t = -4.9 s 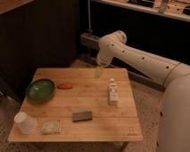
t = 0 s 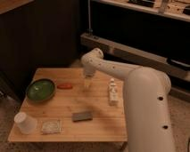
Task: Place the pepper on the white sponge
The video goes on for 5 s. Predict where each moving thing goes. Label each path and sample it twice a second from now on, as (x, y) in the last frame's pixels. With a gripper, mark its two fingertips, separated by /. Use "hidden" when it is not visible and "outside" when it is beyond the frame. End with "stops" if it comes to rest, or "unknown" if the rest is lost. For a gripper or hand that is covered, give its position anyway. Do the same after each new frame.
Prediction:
robot's right gripper: (85, 85)/(86, 70) (84, 86)/(86, 71) (85, 87)/(86, 72) (84, 87)/(85, 73) (78, 88)/(78, 75) (76, 89)/(75, 75) (73, 90)/(72, 75) (70, 90)/(68, 75) (68, 91)/(67, 77) (69, 92)/(67, 77) (68, 92)/(67, 79)

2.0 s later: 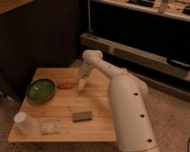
robot's right gripper: (78, 88)/(78, 75) (76, 89)/(75, 75) (73, 90)/(72, 75) (70, 90)/(68, 75) (68, 91)/(67, 77) (69, 92)/(67, 77) (68, 92)/(67, 79) (68, 88)/(68, 84) (69, 87)/(69, 86) stops

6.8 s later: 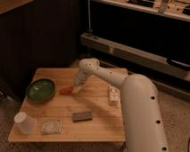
red pepper: (67, 90) (66, 90) (66, 90) (66, 90) (64, 94) (62, 97) (60, 101) (58, 104) (55, 107) (54, 110) (52, 113)
robot's right gripper: (72, 94)/(70, 82) (72, 92)/(71, 86) (72, 89)/(72, 88) (72, 89)/(72, 88) (68, 88)/(68, 87) (61, 83)/(60, 82) (65, 90)/(65, 89) (64, 102)/(63, 101) (62, 106)/(62, 105) (62, 107)/(62, 106) (60, 110)/(60, 109)

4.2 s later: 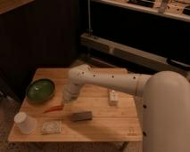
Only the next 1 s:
red pepper: (55, 109) (53, 111) (52, 113)
robot's right gripper: (61, 107)/(61, 105) (62, 108)/(61, 107) (60, 111)/(59, 110)

